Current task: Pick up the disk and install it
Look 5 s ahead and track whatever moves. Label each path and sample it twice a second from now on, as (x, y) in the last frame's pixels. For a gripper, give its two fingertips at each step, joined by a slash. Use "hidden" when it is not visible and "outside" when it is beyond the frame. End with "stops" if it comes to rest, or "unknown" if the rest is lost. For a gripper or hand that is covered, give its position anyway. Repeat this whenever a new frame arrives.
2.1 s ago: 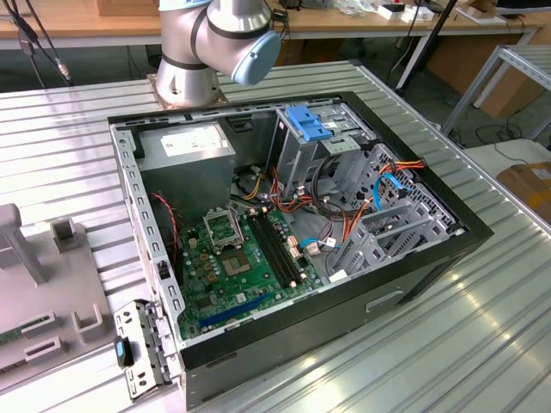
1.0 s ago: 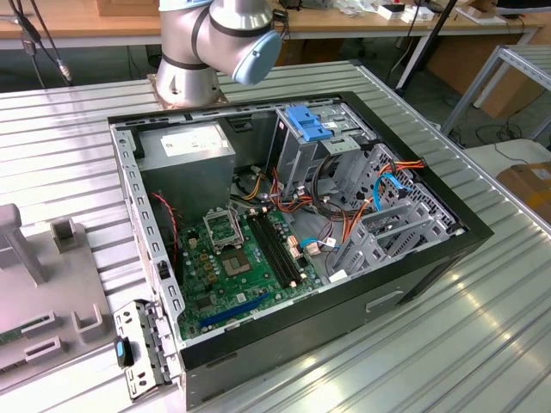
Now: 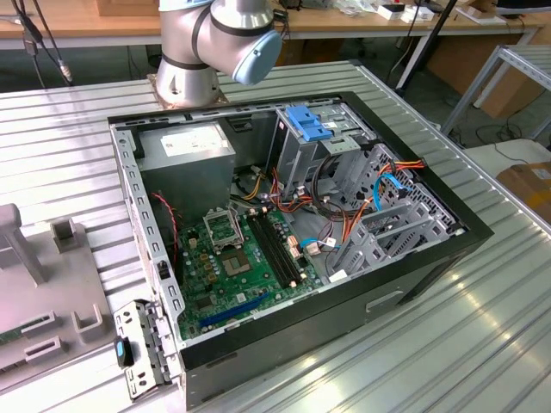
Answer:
hard disk in blue caddy: hidden hidden hidden (0, 73) (6, 68) (14, 63) (30, 59) (52, 57) (82, 54) (101, 52) (120, 50)
gripper: outside outside outside outside outside outside outside outside/(7, 14) outside/(52, 11) outside/(76, 10) outside/(95, 9)

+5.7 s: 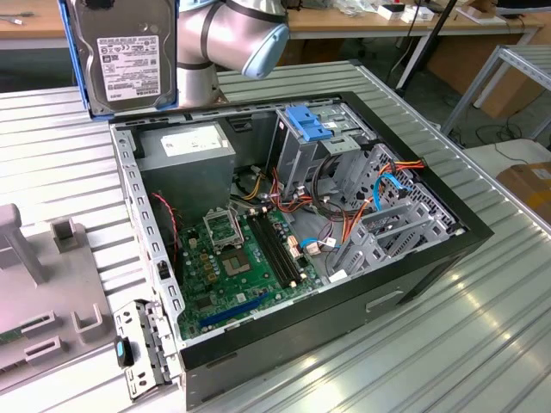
hard disk in blue caddy: (125, 49) (147, 48) (165, 47) (180, 52) (189, 57) (191, 59) stops
gripper: outside/(104, 9) outside/(133, 8) outside/(147, 8) outside/(162, 12) (166, 7)/(176, 21) stops

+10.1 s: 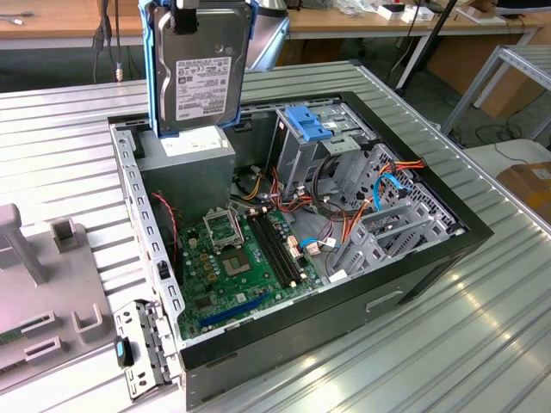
hard disk in blue caddy: (198, 71) (198, 71) (199, 71) (200, 74) (204, 79) (206, 81) (207, 83) (208, 85) stops
gripper: (173, 18)/(184, 32) (173, 18)/(184, 32) (173, 18)/(184, 32) (175, 20)/(186, 35) (180, 27)/(192, 42) (182, 29)/(194, 45) (184, 31)/(195, 47) stops

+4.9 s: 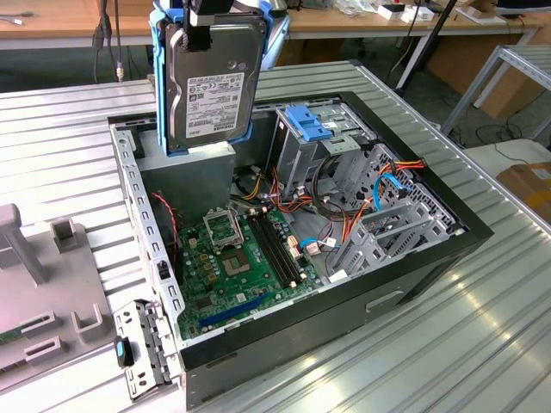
hard disk in blue caddy: (209, 87) (218, 88) (225, 90) (231, 93) (232, 94) (233, 95) (235, 96) (237, 97) (243, 102) (248, 106) (254, 110)
gripper: (185, 33)/(197, 49) (191, 33)/(203, 49) (202, 36)/(215, 52) (209, 40)/(221, 56) (212, 41)/(224, 57) (212, 41)/(225, 58) (212, 42)/(225, 58) (215, 44)/(228, 60) (233, 53)/(246, 70) (237, 57)/(251, 74) (238, 58)/(252, 76)

